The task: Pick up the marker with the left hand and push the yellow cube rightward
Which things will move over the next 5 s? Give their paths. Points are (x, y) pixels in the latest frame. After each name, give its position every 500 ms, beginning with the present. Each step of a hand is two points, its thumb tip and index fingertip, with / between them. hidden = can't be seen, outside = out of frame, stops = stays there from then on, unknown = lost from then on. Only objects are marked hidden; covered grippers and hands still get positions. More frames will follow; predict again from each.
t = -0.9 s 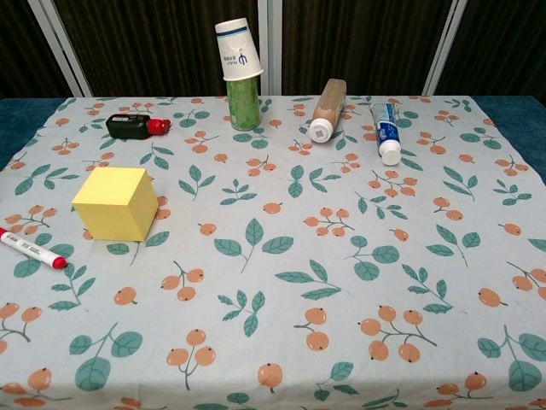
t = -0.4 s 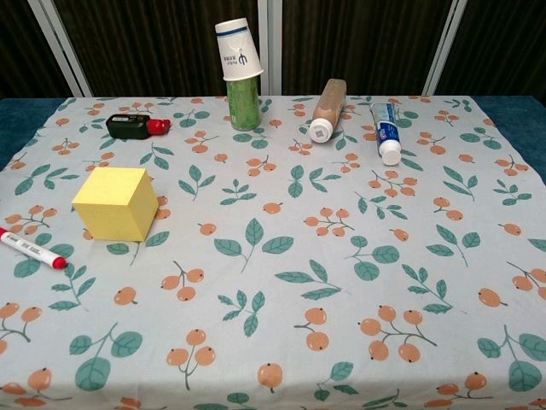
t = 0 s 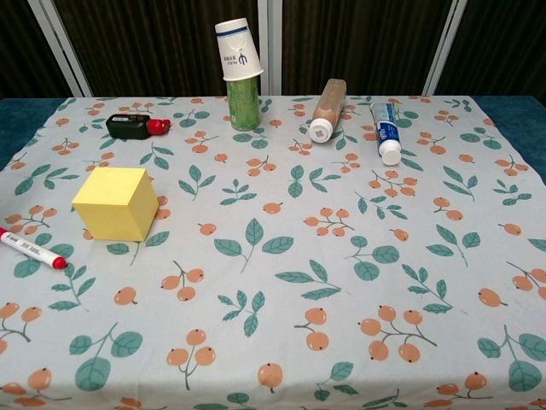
white marker with red cap: (24, 245) (24, 245) (24, 245) (24, 245) (22, 248) (21, 249) (19, 235) (8, 214) (16, 201) (56, 200) (98, 200)
yellow cube: (116, 203) (116, 203) (116, 203) (116, 203) (116, 203) (116, 203) (116, 203) (116, 203) (116, 203) (128, 204) (163, 208)
left robot hand: outside (0, 219)/(18, 185) (1, 237)/(23, 212) (1, 252)/(25, 231) (4, 253)/(21, 238) (6, 253)/(21, 241) (1, 241)/(14, 226) (0, 222)/(5, 206) (10, 210)/(15, 194) (42, 207)/(53, 193) (82, 206)/(93, 193)

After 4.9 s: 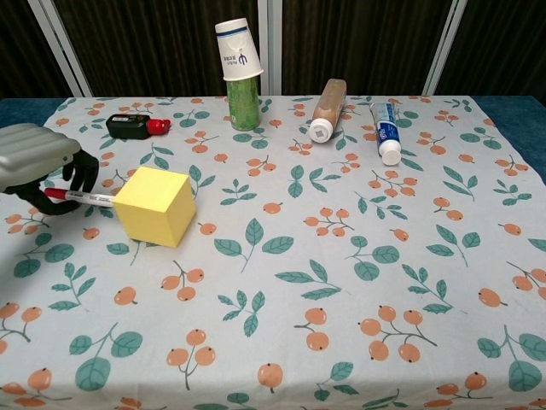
white marker with red cap: (90, 198) (129, 209) (162, 216) (161, 220) (169, 223) (212, 222) (237, 205) (183, 181) (131, 184) (110, 202) (110, 202)
yellow cube: (155, 206) (195, 215) (229, 222) (232, 222) (243, 222) (283, 217) (308, 205) (307, 204) (302, 207) stops
left robot hand: (75, 204)/(86, 190) (111, 214)/(123, 202) (141, 220)/(154, 208) (140, 224)/(153, 211) (149, 227)/(161, 215) (190, 225)/(202, 212) (215, 208)/(226, 195) (162, 187)/(173, 174) (110, 187)/(129, 162) (90, 199)/(119, 158) outside

